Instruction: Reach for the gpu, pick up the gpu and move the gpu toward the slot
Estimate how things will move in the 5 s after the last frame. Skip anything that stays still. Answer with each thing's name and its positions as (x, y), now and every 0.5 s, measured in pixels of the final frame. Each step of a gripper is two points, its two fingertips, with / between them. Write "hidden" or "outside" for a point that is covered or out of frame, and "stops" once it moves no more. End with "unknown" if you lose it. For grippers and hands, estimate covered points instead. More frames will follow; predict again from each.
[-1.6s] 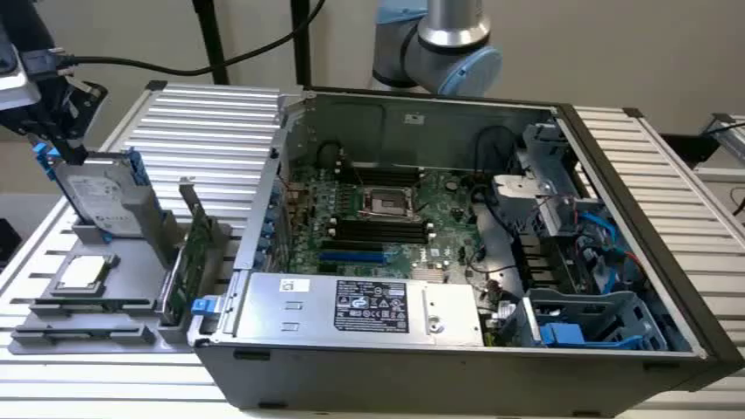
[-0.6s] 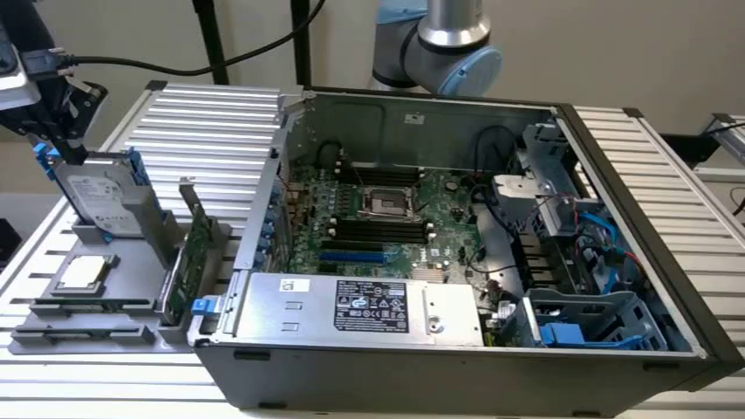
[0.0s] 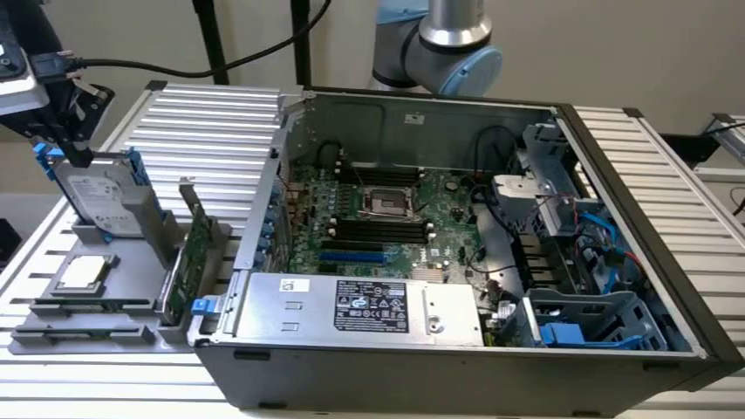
black two-finger gripper: (77, 165)/(87, 164) (89, 171)/(99, 170) (101, 179)/(110, 177) (112, 188)/(121, 187) (123, 198)/(133, 197) (134, 208)/(144, 207) (145, 218)/(155, 216) (149, 220)/(159, 218) (153, 221)/(162, 220) stops

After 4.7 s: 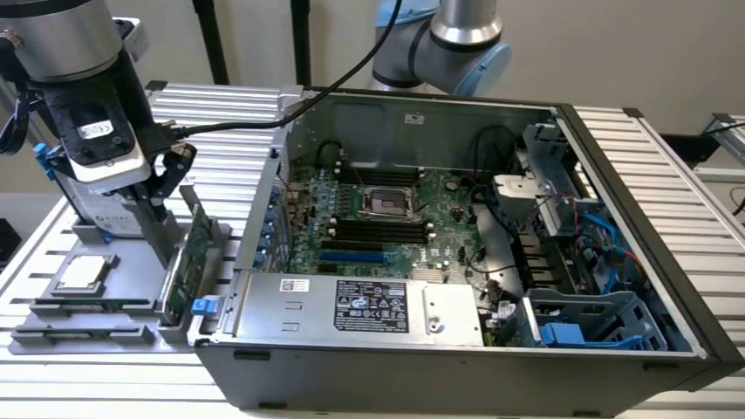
black two-finger gripper: (153, 221)/(162, 220) (148, 223)/(166, 222) (143, 225)/(170, 224) (138, 227)/(174, 226) (138, 232)/(177, 230) (140, 237)/(180, 235) (143, 243)/(182, 240) (145, 249)/(185, 245) (148, 255)/(188, 250) (151, 260)/(191, 255) (155, 264)/(194, 259)

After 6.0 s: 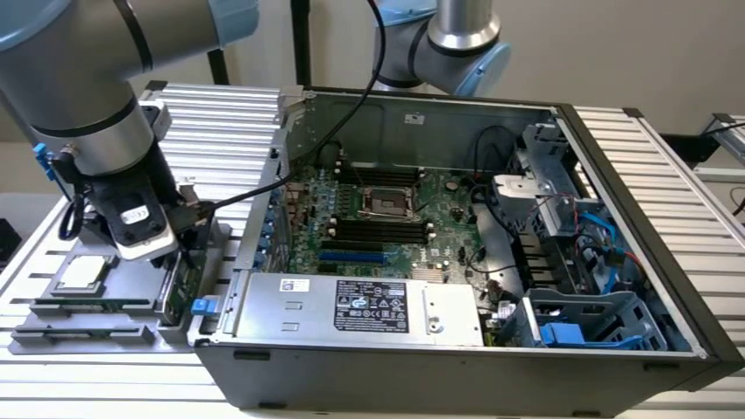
black two-finger gripper: (158, 267)/(197, 262) (160, 267)/(196, 262) (166, 267)/(191, 264) (170, 267)/(188, 264) (171, 267)/(186, 264) (171, 266)/(186, 263) (170, 265)/(186, 262) (169, 264)/(185, 261) (168, 262)/(185, 260) (166, 258)/(182, 256) (163, 254)/(180, 253)

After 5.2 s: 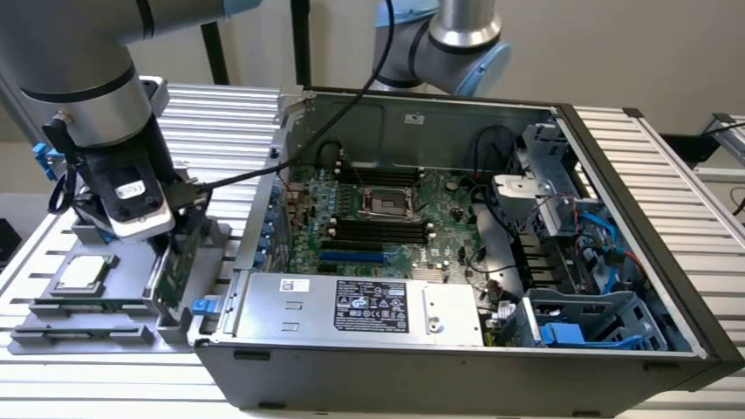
green graphics card: (177, 255) (171, 248) (168, 238) (166, 228) (166, 218) (178, 205) (190, 192) (207, 181) (227, 175) (251, 172) (272, 173)
black two-finger gripper: (162, 253)/(179, 251) (156, 244)/(175, 242) (154, 231)/(173, 230) (154, 218)/(173, 216) (155, 204)/(173, 203) (166, 187)/(185, 186) (177, 170)/(197, 170) (195, 156)/(216, 156) (217, 149)/(239, 150) (243, 146)/(265, 148) (266, 146)/(288, 148)

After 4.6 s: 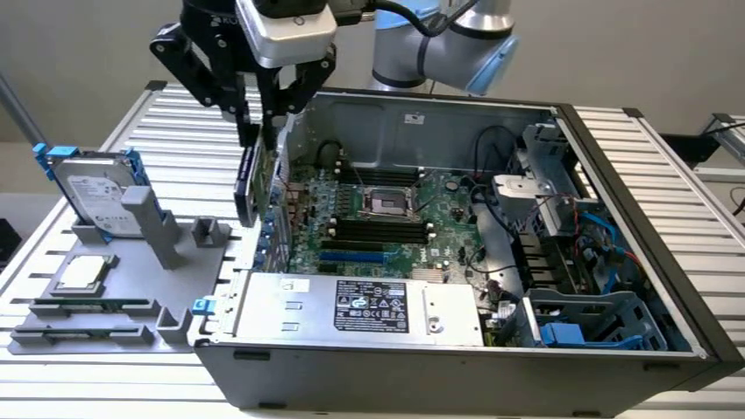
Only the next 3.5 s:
green graphics card: (256, 171) (276, 174) (300, 176) (331, 177) (358, 178) (380, 178) (394, 178) (396, 178)
black two-finger gripper: (248, 145)/(270, 148) (271, 147)/(292, 148) (296, 148)/(316, 150) (325, 150)/(345, 151) (351, 153)/(370, 154) (373, 155)/(392, 156) (386, 156)/(406, 157) (387, 156)/(408, 157)

